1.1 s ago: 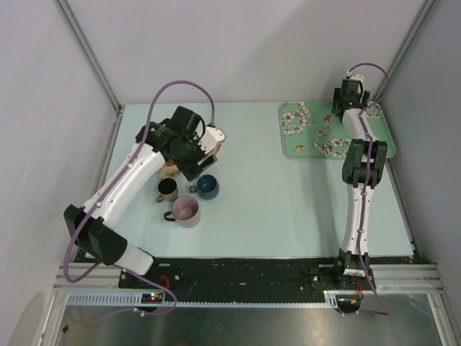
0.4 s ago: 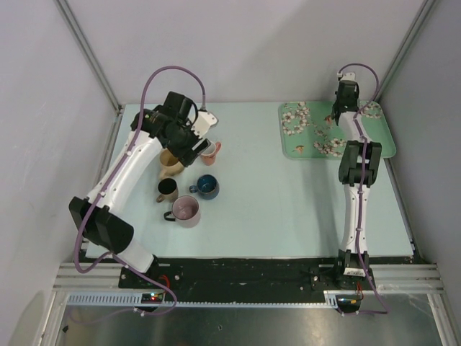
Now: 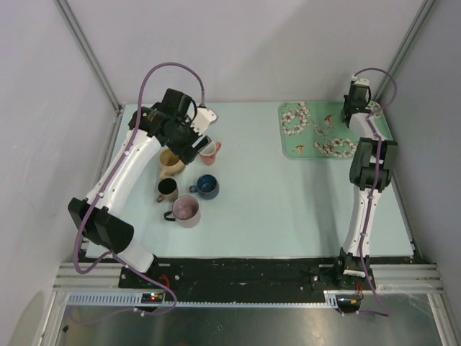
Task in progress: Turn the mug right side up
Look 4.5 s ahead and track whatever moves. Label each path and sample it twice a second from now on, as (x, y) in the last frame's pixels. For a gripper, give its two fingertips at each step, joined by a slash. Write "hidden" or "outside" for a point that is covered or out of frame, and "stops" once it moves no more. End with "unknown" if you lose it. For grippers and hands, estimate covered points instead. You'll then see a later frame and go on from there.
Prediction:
grey-blue patterned mug: hidden (319, 73) (276, 79) (240, 96) (232, 107) (221, 133) hidden hidden (224, 205) (224, 205)
robot's left gripper: (178, 144)/(192, 160) (197, 125)/(215, 141) (220, 97)/(231, 119) (229, 91)/(235, 102) (231, 111)/(231, 111) (229, 169)/(229, 169) (226, 214)/(226, 214) (224, 205)/(225, 226) (203, 156)/(218, 180) (131, 178)/(157, 175)
robot's right gripper: (352, 114)/(354, 114) (340, 90)/(342, 91) (277, 92)/(279, 91) (242, 110)/(243, 109) (224, 123)/(228, 122) (280, 144)/(303, 149) (308, 162)/(332, 170) (309, 165)/(334, 173) (320, 168)/(345, 176) (329, 186)/(353, 196)

